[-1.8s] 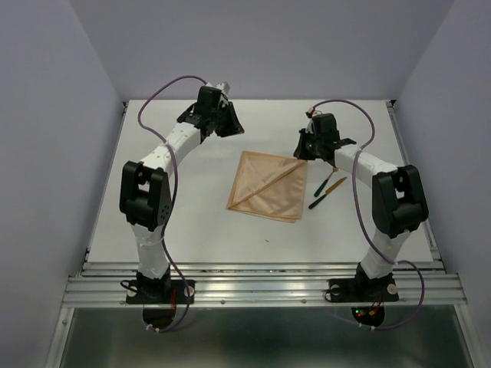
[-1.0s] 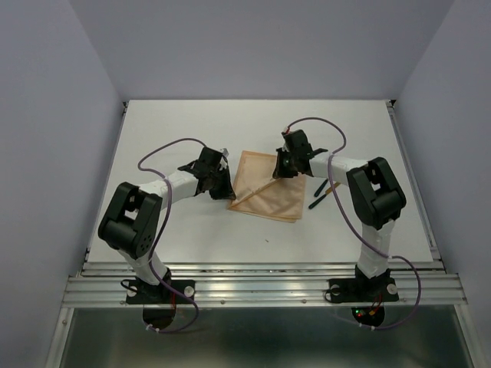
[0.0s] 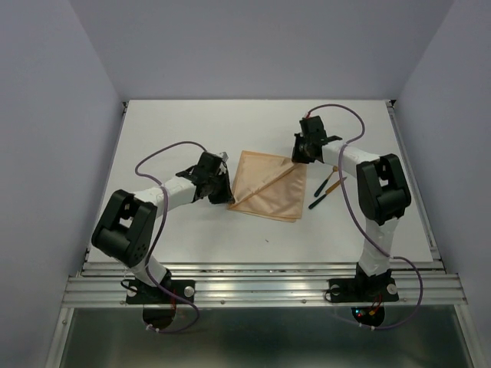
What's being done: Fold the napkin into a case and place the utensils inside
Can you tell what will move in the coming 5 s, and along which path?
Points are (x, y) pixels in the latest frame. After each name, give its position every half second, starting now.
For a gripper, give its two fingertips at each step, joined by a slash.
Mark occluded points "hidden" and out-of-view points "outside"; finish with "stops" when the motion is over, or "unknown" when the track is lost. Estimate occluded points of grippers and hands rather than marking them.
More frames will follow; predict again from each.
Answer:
robot's left gripper: (234, 201)/(234, 201) (234, 203)/(234, 203) (224, 189)/(224, 189) (238, 205)/(238, 205) (236, 211)/(236, 211) (205, 173)/(206, 173) (202, 178)/(203, 177) (204, 179)/(205, 179) (208, 183)/(220, 176) (223, 185)/(234, 178) (231, 185)/(238, 180)
robot's right gripper: (295, 159)/(295, 159) (294, 160)/(294, 160) (288, 155)/(288, 155) (295, 156)/(299, 156) (306, 170)/(312, 171) (256, 188)/(265, 186) (243, 205)/(254, 200) (247, 205)/(250, 204) (251, 207)/(251, 207) (247, 207)/(247, 207) (246, 207)/(246, 207)

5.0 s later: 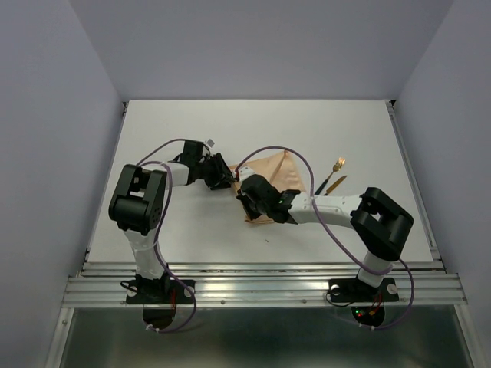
peach cloth napkin: (269, 187) (269, 186) (265, 186) (262, 186) (262, 187) (256, 186) (246, 185) (236, 184) (197, 181) (160, 182) (177, 189)
robot's left gripper: (231, 185)/(238, 180) (234, 179)/(234, 179) (231, 178)/(231, 178) (230, 178)/(230, 178) (230, 178)/(230, 178) (230, 178)/(230, 178) (226, 177)/(226, 177) (208, 164)/(208, 164) (170, 150)/(170, 150) (125, 140)/(125, 140) (179, 151)/(179, 151)
robot's right gripper: (246, 207)/(246, 207) (245, 213)/(252, 208) (240, 210)/(252, 204) (235, 219)/(247, 213) (236, 217)/(242, 214) (235, 214)/(241, 211) (239, 211)/(239, 211) (219, 200)/(219, 200) (185, 190)/(185, 190) (146, 191)/(146, 191) (200, 191)/(200, 191)

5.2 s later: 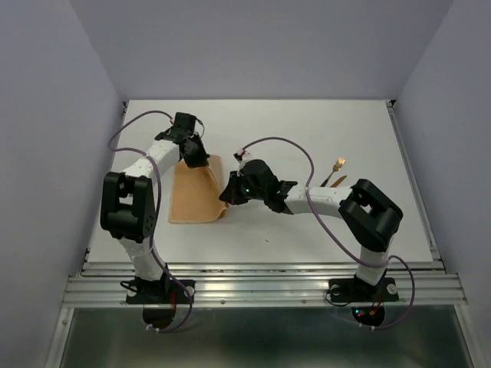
peach cloth napkin: (197, 192) (210, 194) (220, 194) (228, 196) (233, 198) stops
robot's left gripper: (206, 163)/(206, 163) (232, 166)/(232, 166) (247, 168)/(247, 168) (256, 162)/(260, 161) (267, 149)/(275, 148) (240, 141)/(247, 139) (264, 164)/(271, 164) (268, 167)/(274, 167) (268, 171)/(269, 171) stops
robot's right gripper: (220, 199)/(220, 199) (240, 202)/(240, 202) (250, 206)/(250, 206) (256, 212)/(256, 212) (269, 204)/(281, 205) (274, 179)/(279, 181) (275, 181)/(280, 183) (278, 182)/(278, 182) (278, 182)/(278, 182) (278, 182)/(278, 182) (275, 179)/(280, 181)

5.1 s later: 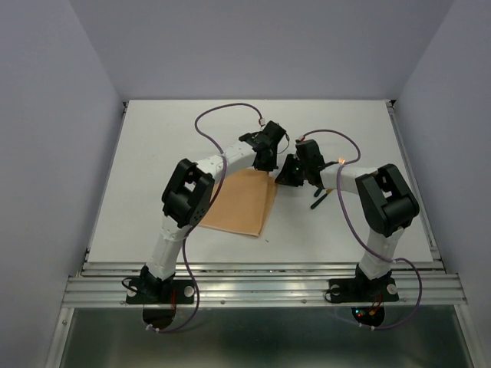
peach cloth napkin: (233, 199) (234, 199) (235, 197) (235, 197) (237, 197) (239, 195) (240, 195) (240, 195) (240, 195) stops
robot's left gripper: (269, 170)/(269, 170) (272, 168)/(272, 168) (272, 166)/(272, 166) (271, 166)/(271, 166) (271, 167)/(271, 167) (276, 166)/(276, 166) (275, 167)/(275, 167) (275, 167)/(275, 167) (276, 167)/(276, 167) stops

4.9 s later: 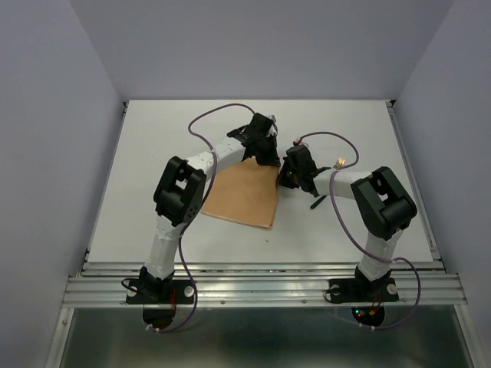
robot's left gripper: (280, 165)/(280, 165) (279, 168)/(282, 167) (277, 167)/(285, 166) (258, 161)/(260, 161) (245, 187)/(245, 187) (238, 166)/(238, 166) (232, 160)/(232, 160) (233, 160)/(233, 160) (233, 161)/(233, 161) (234, 153)/(234, 153) (229, 153)/(229, 153)
robot's right gripper: (278, 179)/(278, 179) (277, 178)/(282, 180) (285, 175)/(294, 179) (281, 177)/(283, 178) (277, 172)/(277, 172) (270, 169)/(271, 169) (261, 210)/(261, 210) (266, 217)/(266, 217) (265, 225)/(265, 225) (268, 222)/(268, 222) (273, 220)/(273, 220)

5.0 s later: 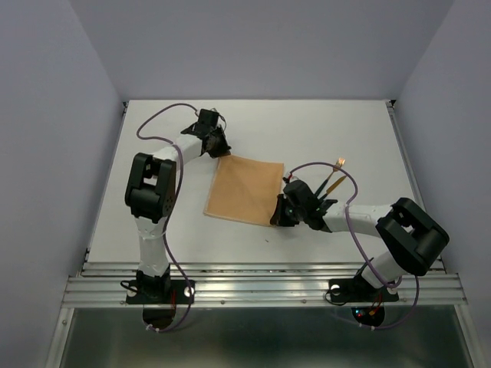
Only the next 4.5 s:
peach cloth napkin: (245, 190) (245, 190) (247, 190) (252, 190) (259, 189) (262, 189) stops
robot's left gripper: (229, 153)/(229, 153) (225, 153)/(225, 153) (225, 158)/(225, 158) (226, 159)/(226, 159) (224, 147)/(224, 147) (218, 158)/(219, 158) (213, 174)/(216, 173) (203, 175)/(209, 173) (186, 170)/(192, 167) (182, 171)/(188, 167)
robot's right gripper: (273, 220)/(273, 220) (273, 220)/(273, 220) (273, 220)/(273, 220) (283, 217)/(283, 217) (291, 195)/(302, 197) (296, 178)/(307, 180) (278, 180)/(285, 180) (282, 186)/(291, 186) (258, 173)/(272, 171) (230, 169)/(248, 163)

